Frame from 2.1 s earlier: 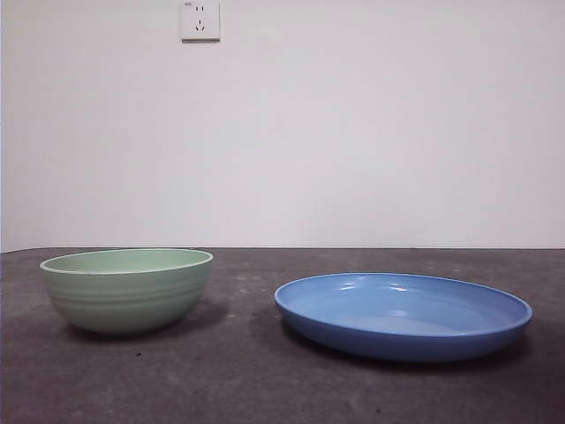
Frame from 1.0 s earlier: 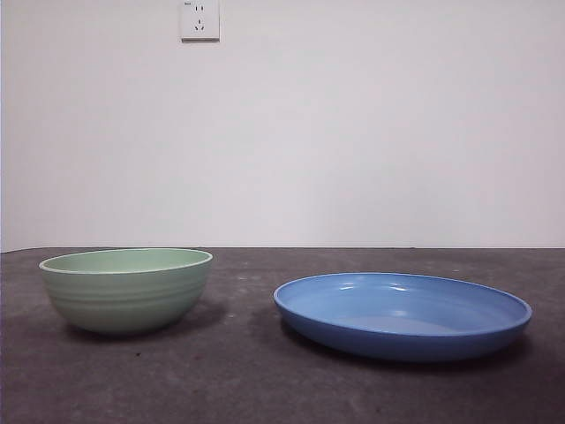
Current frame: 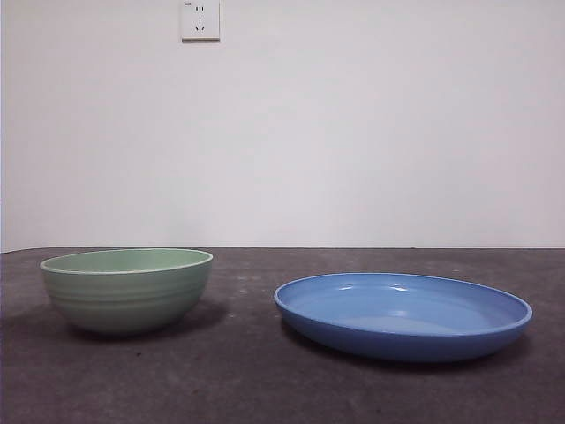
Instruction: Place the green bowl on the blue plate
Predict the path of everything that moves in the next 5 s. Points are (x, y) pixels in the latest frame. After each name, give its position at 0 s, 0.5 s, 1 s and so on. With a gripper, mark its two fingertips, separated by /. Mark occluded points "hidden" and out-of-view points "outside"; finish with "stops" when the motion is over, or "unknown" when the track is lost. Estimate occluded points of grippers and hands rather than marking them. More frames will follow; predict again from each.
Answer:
green bowl: (126, 290) (126, 290) (126, 290) (126, 290) (126, 290) (126, 290) (126, 290) (126, 290) (126, 290) (133, 288) (205, 191)
left gripper: outside outside outside outside (0, 122)/(49, 96) (2, 211)/(92, 187) (14, 298)/(111, 274) (29, 311)/(104, 292) (60, 304)/(74, 299) (68, 288)/(80, 285) (140, 187)/(150, 185)

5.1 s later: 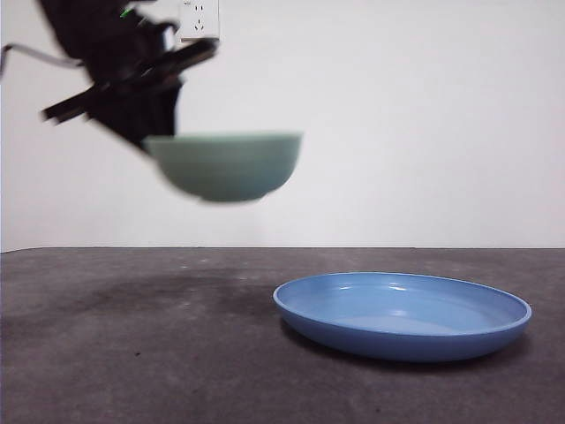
green bowl: (224, 165) (317, 170) (390, 221) (394, 262) (392, 279) (390, 286) stops
left gripper: (159, 162)/(168, 159) (251, 175)/(259, 172) (319, 225)/(327, 223) (322, 262)/(330, 259) (318, 278)/(331, 274) (287, 239)/(345, 224) outside outside outside outside outside

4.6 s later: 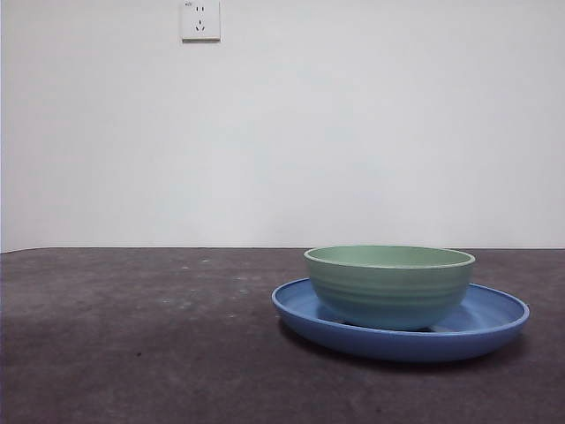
green bowl: (389, 286) (389, 286) (389, 286) (389, 286) (389, 286) (385, 284) (320, 242) (261, 245) (253, 274) (254, 286) (254, 286)
blue plate: (400, 317) (400, 317) (400, 317) (400, 317) (400, 317) (397, 315) (330, 271) (267, 276) (257, 304) (258, 317) (258, 317)
right gripper: outside (542, 13)/(563, 40) (500, 162)/(563, 192) (487, 238)/(538, 264) (477, 304)/(505, 320) (483, 315)/(490, 319) (415, 265)/(423, 268) (359, 271)/(366, 274) (344, 294)/(367, 308) (357, 219)/(408, 246) outside

